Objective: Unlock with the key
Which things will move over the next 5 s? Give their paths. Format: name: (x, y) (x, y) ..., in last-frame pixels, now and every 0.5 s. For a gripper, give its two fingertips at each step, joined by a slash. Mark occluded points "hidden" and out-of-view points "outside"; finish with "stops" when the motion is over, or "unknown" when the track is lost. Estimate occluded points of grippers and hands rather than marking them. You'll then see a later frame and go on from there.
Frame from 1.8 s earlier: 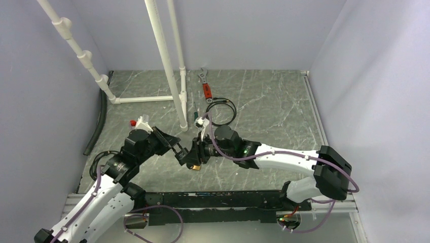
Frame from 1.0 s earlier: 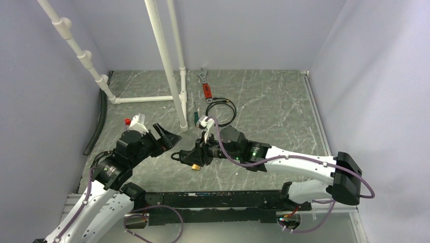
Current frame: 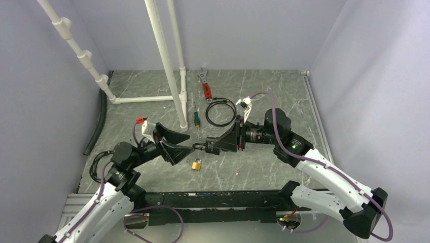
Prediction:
black padlock: (208, 146) (208, 144) (207, 144) (207, 142) (212, 139) (239, 129) (253, 128) (254, 129) (257, 131) (258, 131) hidden
robot's left gripper: (189, 136)/(194, 147) (194, 138)/(196, 151) (194, 139)/(196, 147) (196, 142)/(196, 144) (191, 134)/(198, 143) (164, 126)/(180, 126) (149, 135)/(168, 136) (148, 136)/(167, 137) (148, 136)/(167, 138) (151, 139)/(169, 138) (166, 150)/(178, 147)
robot's right gripper: (213, 144)/(215, 141) (213, 141)/(214, 138) (212, 138)/(213, 136) (210, 135)/(212, 133) (215, 133)/(217, 132) (240, 124)/(244, 125) (256, 124)/(259, 127) (259, 123)/(262, 127) (262, 123)/(269, 131) (260, 119)/(272, 128) (231, 134)/(247, 135)

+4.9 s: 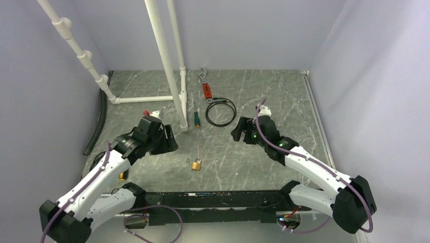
small silver key: (189, 161) (189, 161) (189, 161) (189, 161) (189, 161) (192, 158) (195, 154) stops
robot's left gripper: (164, 149)/(177, 147) (179, 156)/(189, 156) (184, 156)/(191, 157) (186, 159)/(189, 159) (188, 157)/(188, 157) (189, 153)/(189, 153) (194, 151)/(194, 151) (194, 150)/(194, 150) (193, 150)/(193, 150) (191, 150)/(191, 150) (187, 150)/(190, 151)
robot's right gripper: (233, 132)/(248, 134) (228, 137)/(244, 138) (230, 140)/(245, 141) (230, 141)/(246, 141) (230, 141)/(246, 141) (221, 142)/(235, 139) (209, 152)/(213, 148) (198, 159)/(201, 157) (192, 158)/(194, 157) stops

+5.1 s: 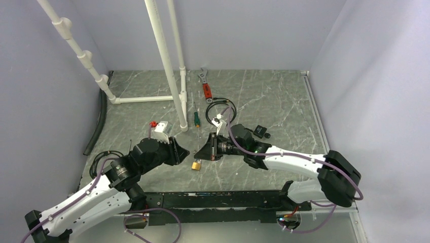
small silver key: (195, 154) (201, 154) hidden hidden hidden hidden hidden hidden (207, 165) (191, 158) (161, 148)
robot's left gripper: (184, 150)/(189, 151) (188, 152)/(192, 154) (203, 162)/(204, 166) (208, 164)/(209, 168) (211, 168)/(212, 171) (212, 169)/(212, 173) (213, 170)/(213, 172) (212, 170)/(212, 170) (206, 164)/(206, 164) (189, 149)/(189, 149) (157, 147)/(157, 147)
robot's right gripper: (195, 156)/(195, 156) (203, 155)/(203, 155) (214, 168)/(214, 168) (214, 176)/(214, 175) (213, 179)/(213, 178) (213, 178)/(213, 178) (213, 177)/(213, 177) (213, 175)/(213, 174) (211, 172)/(217, 158) (216, 144)/(234, 141) (205, 152)/(225, 157)

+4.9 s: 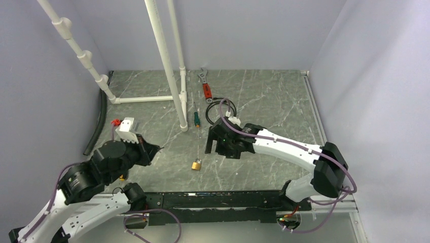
brass padlock: (196, 165) (196, 165) (196, 165) (196, 165) (196, 165) (196, 165) (196, 165) (202, 156) (211, 148) (219, 140) (221, 136)
small silver key: (162, 148) (157, 151) (157, 152) (157, 152) (158, 152) (159, 152) (159, 152) (161, 152) (175, 149) (194, 144) (204, 142)
robot's left gripper: (159, 146)/(159, 146) (154, 149)/(154, 149) (154, 150)/(154, 150) (154, 150)/(154, 150) (156, 150)/(156, 150) (156, 150)/(156, 150) (156, 150)/(156, 150) (157, 150)/(157, 150) (168, 148)/(168, 148) (195, 143)/(195, 143) (203, 140)/(203, 140)
robot's right gripper: (207, 152)/(226, 156) (189, 156)/(208, 160) (189, 162)/(206, 165) (193, 162)/(203, 163) (191, 164)/(203, 165) (191, 165)/(202, 166) (194, 164)/(201, 165) (201, 157)/(208, 159) (211, 136)/(218, 140) (222, 131)/(226, 137) (222, 130)/(225, 137)

